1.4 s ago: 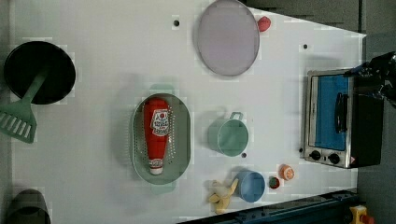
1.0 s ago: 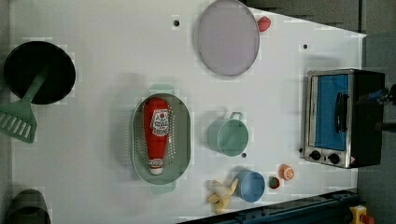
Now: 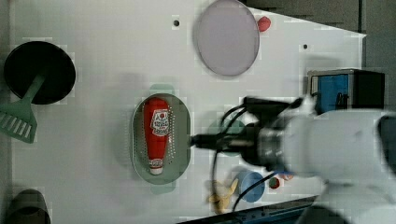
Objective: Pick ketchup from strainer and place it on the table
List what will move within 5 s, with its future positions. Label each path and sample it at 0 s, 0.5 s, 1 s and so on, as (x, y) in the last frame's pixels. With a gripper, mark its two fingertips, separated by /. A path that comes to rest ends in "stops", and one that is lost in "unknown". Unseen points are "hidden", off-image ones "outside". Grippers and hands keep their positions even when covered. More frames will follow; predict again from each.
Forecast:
red ketchup bottle: (157, 133) (157, 133) (157, 133) (160, 134) (163, 136) (167, 131) (199, 116) (252, 92) (305, 69) (296, 80) (276, 98)
robot gripper: (188, 140)/(202, 143) (144, 153)/(160, 160) (144, 143)/(165, 146) (147, 141)/(168, 144) (150, 138)/(171, 141) (151, 131)/(175, 134) (179, 114)/(205, 119) (233, 92)/(259, 95) (287, 69)/(313, 71) (280, 80)/(304, 83) (262, 98)/(283, 101)

